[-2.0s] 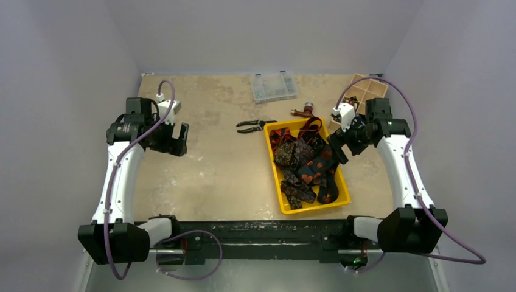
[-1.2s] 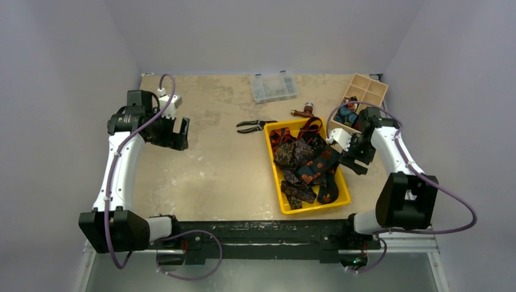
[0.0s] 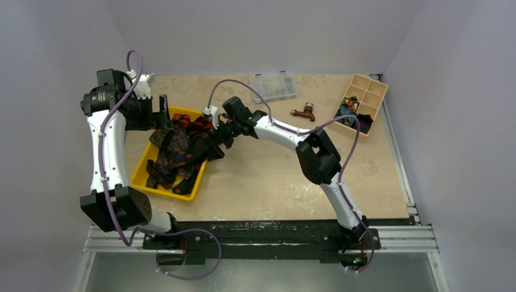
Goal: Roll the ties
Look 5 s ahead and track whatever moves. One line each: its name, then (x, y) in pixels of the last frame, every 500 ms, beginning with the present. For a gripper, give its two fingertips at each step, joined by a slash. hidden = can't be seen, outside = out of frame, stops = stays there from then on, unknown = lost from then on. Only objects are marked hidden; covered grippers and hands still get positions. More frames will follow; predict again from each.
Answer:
yellow plastic bin: (175, 152) (173, 152) (166, 152) (150, 148) stops
dark brown patterned tie: (160, 139) (157, 139) (150, 137) (133, 137) (133, 137) (133, 137) (133, 137) (133, 133) (132, 114) (133, 92) (225, 87)
robot's left gripper: (150, 129)/(174, 127) (198, 145)/(207, 163) (206, 153)/(204, 170) (191, 112)/(200, 132) (127, 126)/(150, 131) (121, 130)/(140, 136) (126, 132)/(139, 137) (124, 122)/(124, 122) (106, 78)/(106, 78) (128, 28)/(128, 28) (226, 12)/(226, 12)
robot's right gripper: (209, 158)/(215, 145) (272, 122)/(283, 113) (292, 131)/(305, 122) (294, 125)/(307, 116) (296, 116)/(309, 107) stops

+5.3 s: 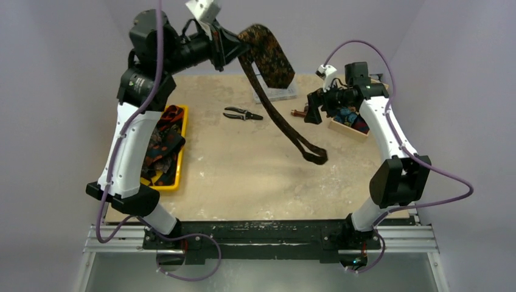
dark brown patterned tie: (278, 87) (255, 97) (268, 160) (282, 175) (287, 177) (289, 177) (282, 172) (278, 183) (281, 180) (282, 176) (290, 176)
robot's left gripper: (249, 42)/(249, 42) (253, 71)/(253, 71) (307, 101)/(312, 117) (242, 147)/(245, 168) (237, 178)/(233, 201) (241, 184)/(235, 202) (227, 160)/(227, 160) (207, 159)/(207, 159) (211, 146)/(215, 152) (217, 148)/(220, 161) (236, 168)/(234, 181)
robot's right gripper: (305, 119)/(320, 110) (325, 120)/(341, 114) (351, 127)/(369, 125) (343, 155)/(361, 146) (323, 163)/(337, 148) (327, 167)/(333, 158) (334, 171)/(334, 171) (341, 194)/(341, 194) (336, 192)/(337, 183) (340, 165)/(343, 159) (351, 195)/(352, 190)

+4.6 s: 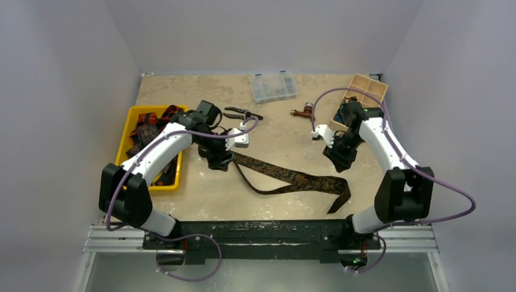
dark brown patterned tie: (282, 176) (292, 176) (297, 176) (298, 176) (298, 176) (297, 174) (296, 172) (296, 174) (299, 176) (303, 176) (310, 174)
robot's left gripper: (227, 156)/(228, 169) (236, 170)/(234, 183) (243, 169)/(239, 181) (252, 172)/(245, 184) (253, 171)/(248, 180) (248, 174)/(248, 174) (257, 156)/(257, 156) (229, 149)/(228, 159) (222, 147)/(220, 158) (233, 158)/(231, 168) (245, 150)/(247, 170)
robot's right gripper: (338, 171)/(339, 167) (356, 185)/(358, 177) (355, 167)/(359, 156) (346, 177)/(351, 167) (348, 179)/(348, 178) (355, 175)/(355, 175) (366, 186)/(366, 186) (367, 188)/(367, 188) (374, 190)/(374, 190) (388, 183)/(388, 183) (386, 172)/(397, 161)

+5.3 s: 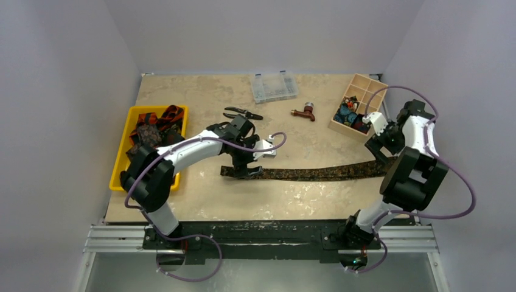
dark brown patterned tie: (314, 173) (314, 173) (314, 173) (314, 172) (321, 170) (333, 168) (338, 167) stops
robot's left gripper: (249, 158)/(250, 179) (257, 136)/(260, 160) (250, 157)/(253, 177) (247, 159)/(252, 175) (255, 160)/(258, 174) (261, 163)/(265, 177) (260, 164)/(265, 181) (265, 152)/(267, 171) (243, 134)/(251, 149) (235, 138)/(244, 148) (240, 161)/(246, 170)
robot's right gripper: (378, 162)/(392, 147) (352, 147)/(362, 127) (326, 179)/(325, 160) (326, 178)/(325, 167) (344, 173)/(345, 166) (371, 175)/(371, 167) (375, 178)/(375, 158) (330, 168)/(328, 148) (293, 176)/(291, 157) (285, 168)/(284, 160) (283, 174)/(282, 169)

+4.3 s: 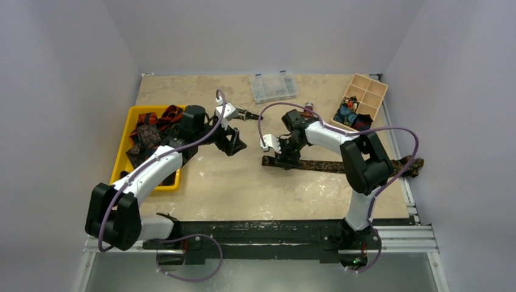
robot's left gripper: (236, 134)/(246, 146) (236, 154)/(242, 161) (245, 171)/(250, 181) (249, 170)/(253, 184) (258, 174)/(259, 186) (258, 177)/(259, 185) (263, 175)/(264, 179) (272, 174)/(272, 178) stops
robot's right gripper: (286, 168)/(284, 157) (284, 172)/(283, 167) (283, 177)/(282, 173) (283, 184)/(279, 171) (296, 168)/(296, 164) (288, 176)/(288, 176) (278, 178)/(278, 178) (277, 178)/(278, 177) (282, 176)/(285, 175) (279, 174)/(282, 173) (278, 174)/(280, 173)

